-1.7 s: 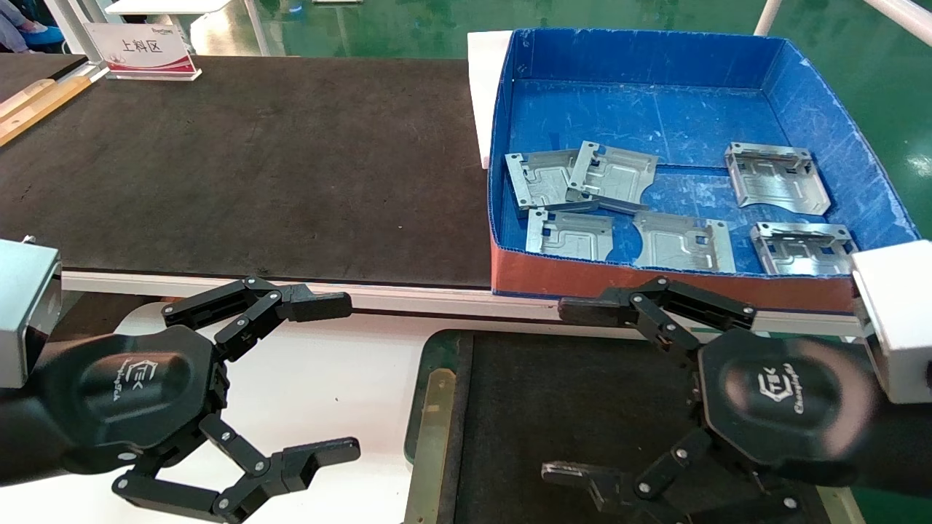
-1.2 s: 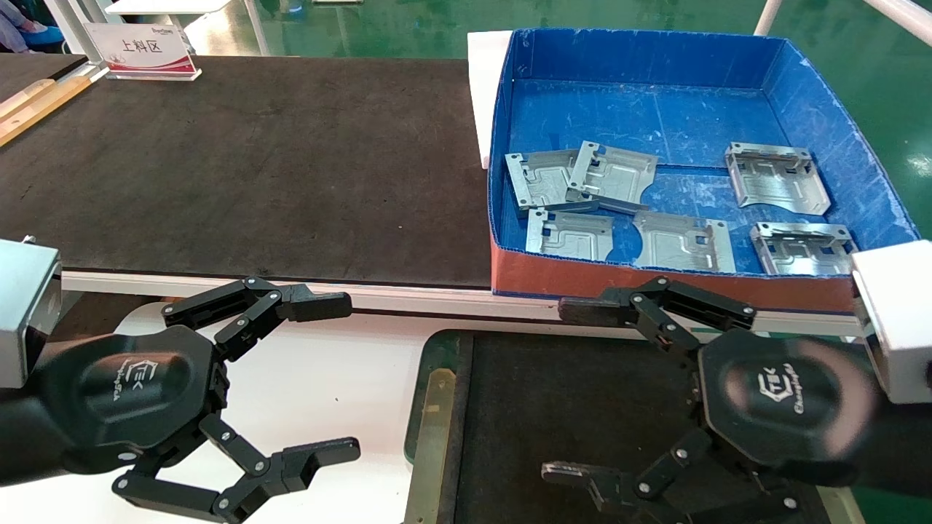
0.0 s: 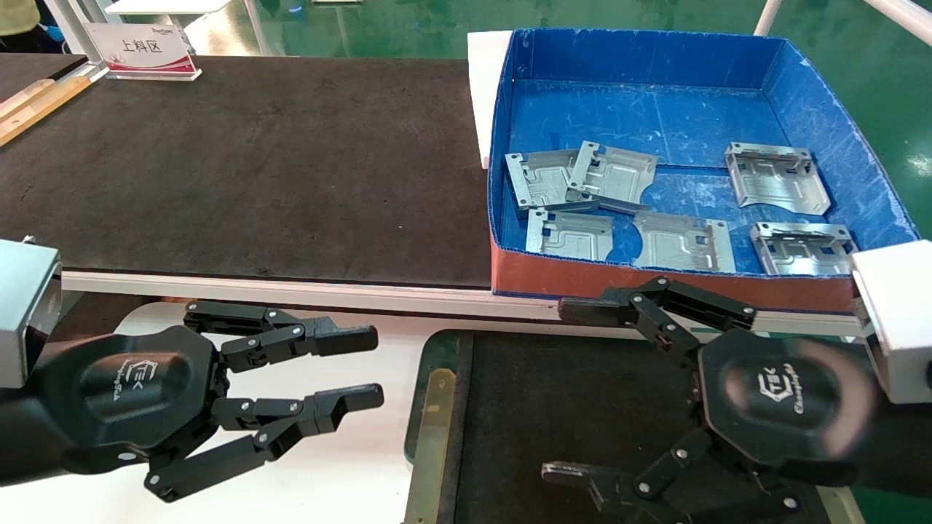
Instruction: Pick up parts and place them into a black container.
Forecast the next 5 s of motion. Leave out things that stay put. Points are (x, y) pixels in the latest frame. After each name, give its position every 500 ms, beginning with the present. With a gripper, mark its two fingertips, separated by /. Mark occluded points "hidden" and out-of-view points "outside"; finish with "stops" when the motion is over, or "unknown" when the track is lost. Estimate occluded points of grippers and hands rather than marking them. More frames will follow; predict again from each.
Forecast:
stamped metal plate: (778, 178) (778, 178) (778, 178) (778, 178) (778, 178) (778, 178) (778, 178) (778, 178) (776, 177) (772, 175) (756, 171)
left gripper: (376, 338)/(382, 394) (378, 355)/(380, 376) (379, 360)/(380, 371) (377, 349)/(381, 382) (370, 329)/(377, 408) (358, 310)/(367, 436) (350, 304)/(359, 448) stops
right gripper: (561, 310)/(543, 472) (561, 310)/(543, 472) (561, 310)/(543, 472) (561, 270)/(537, 413) (595, 190)/(557, 293) (675, 123)/(620, 181) (736, 111)/(671, 144) (750, 143)/(696, 147) (739, 168)/(698, 160) (726, 184)/(698, 171) (720, 178)/(706, 170)

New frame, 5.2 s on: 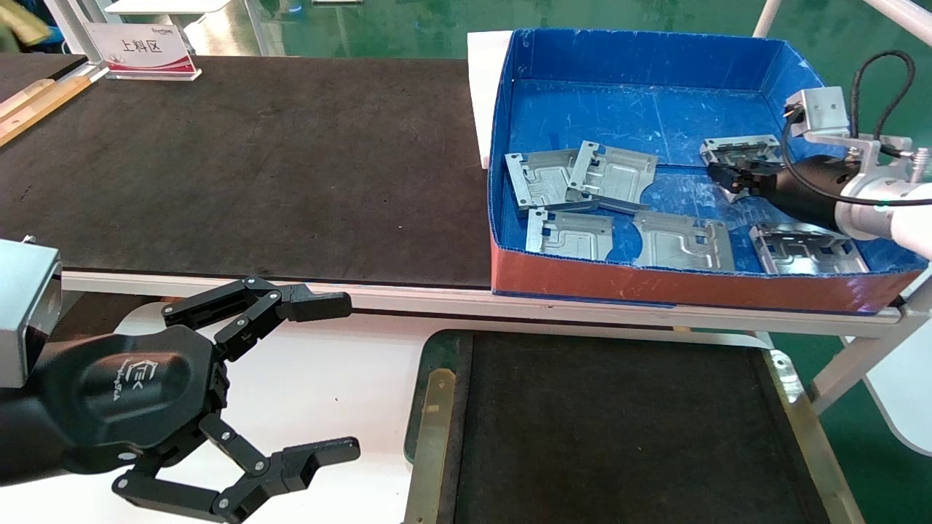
stamped metal plate: (750, 169) (752, 166) (748, 155) (732, 132) (682, 150) (598, 269) (548, 409) (536, 450) (521, 440) (514, 426) (508, 410)
right gripper: (718, 176)/(709, 169) (720, 174)/(713, 169) (716, 166)/(710, 162) (698, 149)/(695, 150) (655, 179)/(652, 185) (582, 315)/(580, 323) (537, 461)/(535, 470) (529, 498)/(528, 506) (515, 483)/(514, 491) (506, 465)/(504, 471) (497, 445)/(495, 451)

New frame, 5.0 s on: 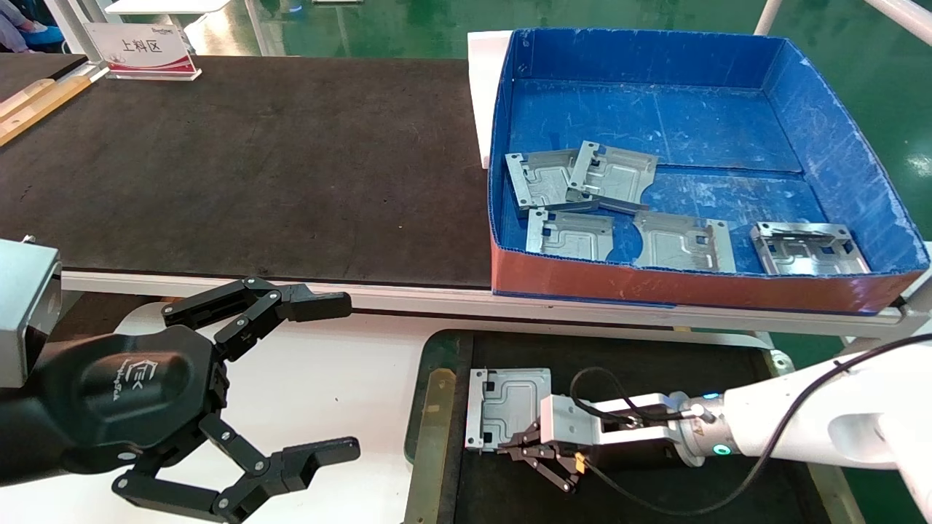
right gripper: (497, 445)/(495, 451) (495, 437)/(493, 445) (500, 423)/(498, 445) (514, 392)/(514, 450) (532, 317)/(535, 428) (553, 224)/(540, 357) (555, 234)/(539, 365) (555, 255)/(539, 394) (558, 277)/(540, 422) (559, 300)/(541, 455) (561, 311)/(543, 476)

